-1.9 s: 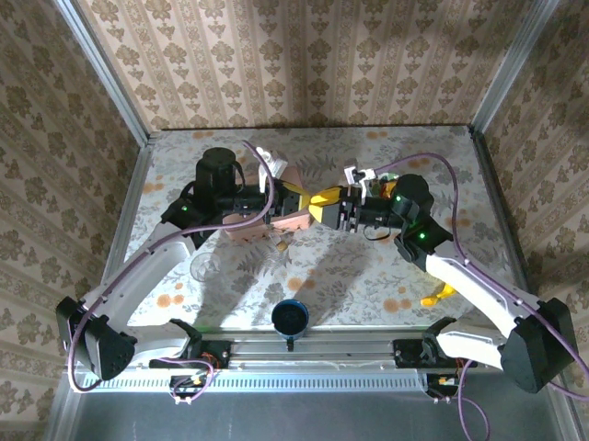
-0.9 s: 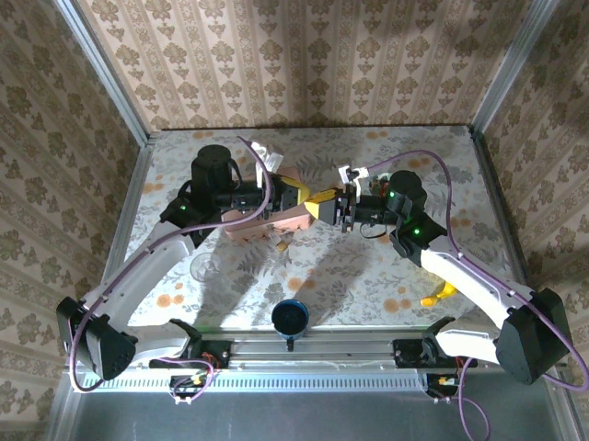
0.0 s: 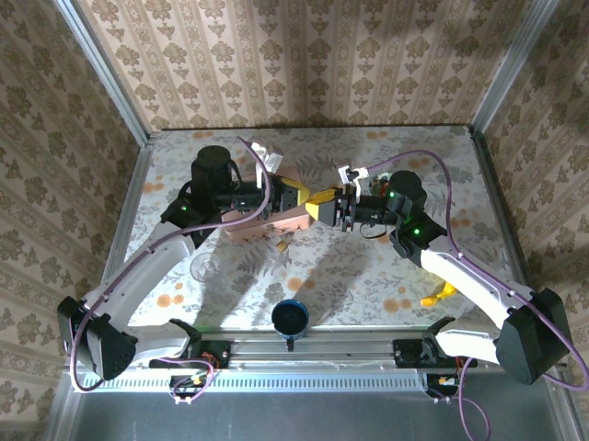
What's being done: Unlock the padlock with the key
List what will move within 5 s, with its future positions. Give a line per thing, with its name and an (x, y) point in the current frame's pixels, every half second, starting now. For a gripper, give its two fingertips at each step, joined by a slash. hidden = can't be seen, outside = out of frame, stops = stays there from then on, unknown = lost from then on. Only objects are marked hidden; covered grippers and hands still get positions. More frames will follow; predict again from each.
small metal key: (305, 200) (305, 200) (305, 200) (316, 203) (337, 218) (339, 232) (336, 236) stops
robot's left gripper: (309, 193)/(309, 193) (309, 195)/(309, 195) (307, 192)/(308, 192) (258, 175)/(283, 180) (263, 214)/(297, 217) (261, 233)/(288, 230) (264, 238)/(285, 234) (267, 242)/(284, 239) (272, 242)/(283, 239) stops
robot's right gripper: (307, 206)/(308, 203) (307, 206)/(308, 202) (307, 203)/(307, 202) (316, 207)/(316, 207) (340, 224)/(340, 224) (341, 238)/(341, 238) (339, 242)/(339, 242) (338, 241)/(339, 241) stops

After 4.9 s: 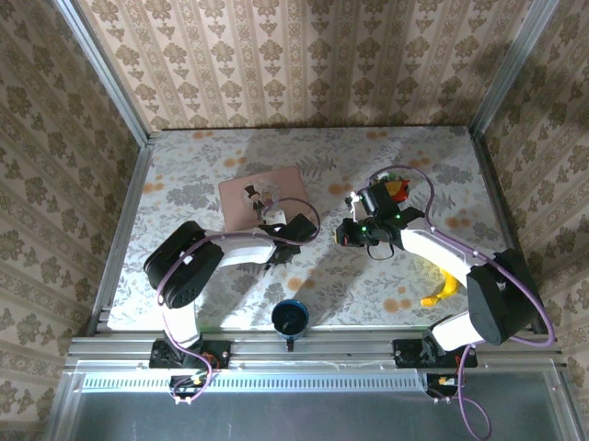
small metal key: (334, 234) (333, 233) (333, 237) (341, 250) (330, 252) (317, 253) (316, 249) (315, 247) stops
pink tin box: (264, 203) (264, 203) (268, 202) (276, 198) stops
robot's left gripper: (272, 243)/(285, 240) (273, 245)/(285, 242) (279, 244)/(286, 243) (295, 234)/(303, 233) (302, 235)/(309, 233) (306, 232)/(312, 229) stops
robot's right gripper: (337, 238)/(338, 239) (336, 237)/(336, 237) (336, 239)/(337, 239) (344, 251)/(344, 251) (334, 252)/(335, 252) (321, 254)/(321, 254) (319, 249)/(319, 249) (319, 248)/(319, 248) stops

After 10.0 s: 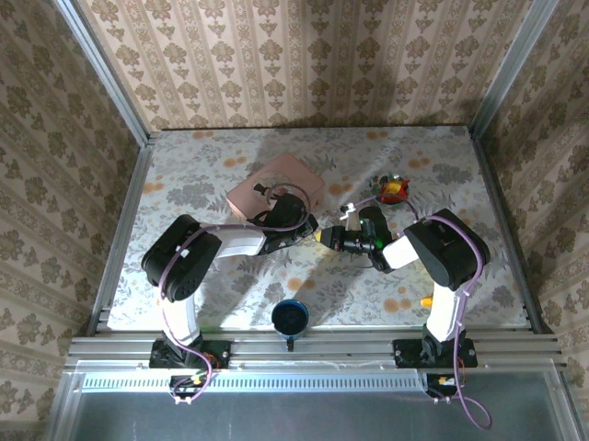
robot's right gripper: (317, 236)/(318, 236) (316, 236)/(319, 236) (315, 245)/(324, 242) (313, 248)/(324, 241) (309, 238)/(322, 230) (315, 250)/(327, 243) (320, 238)/(329, 237) (312, 239)/(319, 239) (310, 240)/(316, 240) (307, 239)/(310, 239) (305, 238)/(305, 238)

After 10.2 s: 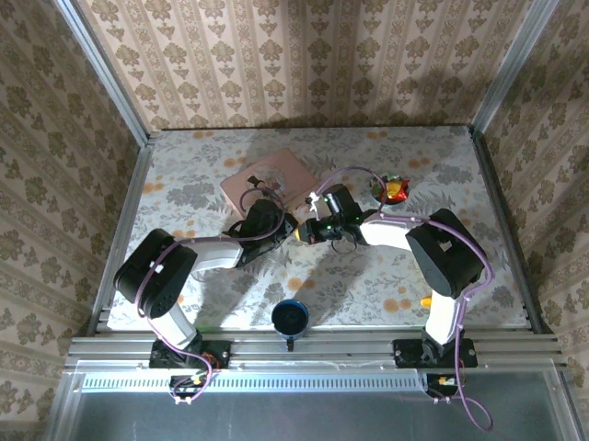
small metal key: (294, 234) (294, 232) (294, 232) (297, 232) (305, 230) (307, 229) (305, 230) hidden hidden hidden hidden
robot's left gripper: (294, 223)/(295, 222) (293, 223)/(295, 221) (292, 221)/(294, 220) (295, 223)/(296, 222) (297, 227)/(302, 221) (291, 236)/(309, 218) (287, 228)/(307, 212) (258, 211)/(283, 197) (214, 218)/(243, 201) (212, 217)/(243, 203) (218, 220)/(248, 208)
robot's right gripper: (299, 234)/(300, 233) (299, 232)/(299, 232) (299, 231)/(299, 231) (302, 233)/(302, 233) (307, 231)/(307, 232) (314, 230)/(314, 230) (306, 228)/(312, 230) (298, 236)/(311, 234) (296, 237)/(311, 233) (295, 235)/(310, 231) (303, 233)/(306, 233)

